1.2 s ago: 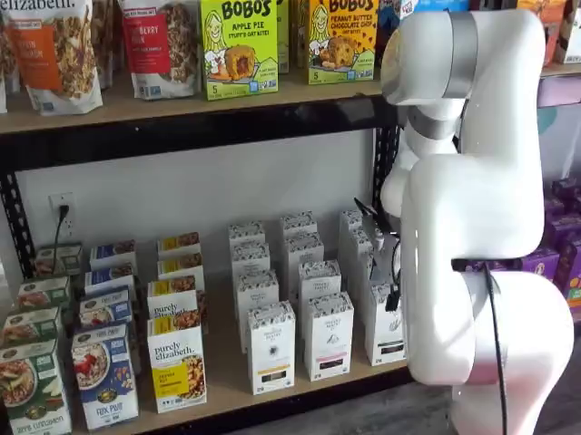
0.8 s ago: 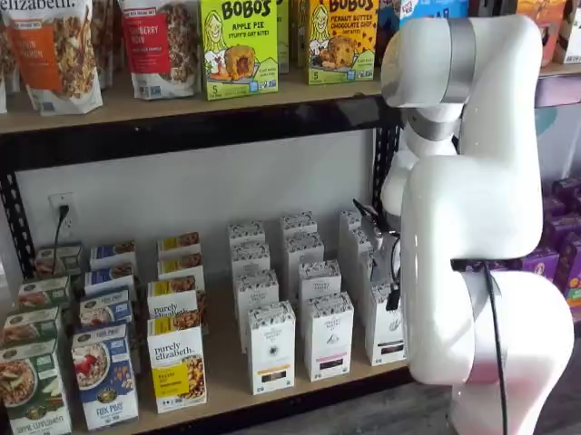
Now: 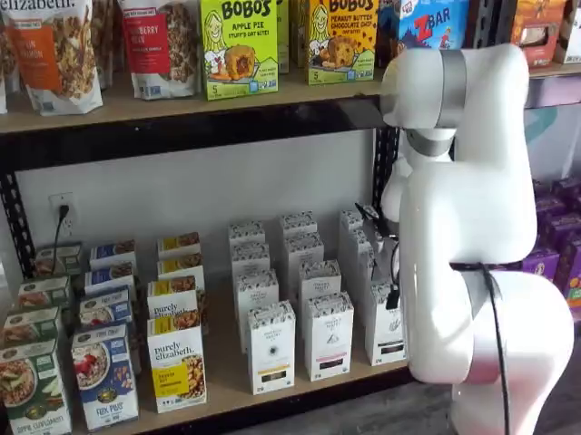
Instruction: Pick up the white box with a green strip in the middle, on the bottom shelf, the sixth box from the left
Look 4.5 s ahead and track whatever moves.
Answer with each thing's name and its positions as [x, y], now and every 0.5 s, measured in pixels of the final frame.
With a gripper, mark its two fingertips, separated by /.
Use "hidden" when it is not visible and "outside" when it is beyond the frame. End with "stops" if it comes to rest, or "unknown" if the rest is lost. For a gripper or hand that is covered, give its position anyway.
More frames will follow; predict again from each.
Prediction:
white box with green strip: [389, 324] [389, 324] [389, 324] [389, 324] [389, 324] [389, 324] [389, 325] [387, 330] [386, 339] [385, 342]
robot gripper: [390, 310]/[409, 304] [391, 313]/[409, 307] [392, 317]/[409, 312] [392, 319]/[408, 314] [393, 317]/[405, 313] [393, 316]/[405, 312] [393, 316]/[405, 313] [391, 323]/[404, 320] [390, 333]/[404, 330] [390, 335]/[404, 331]

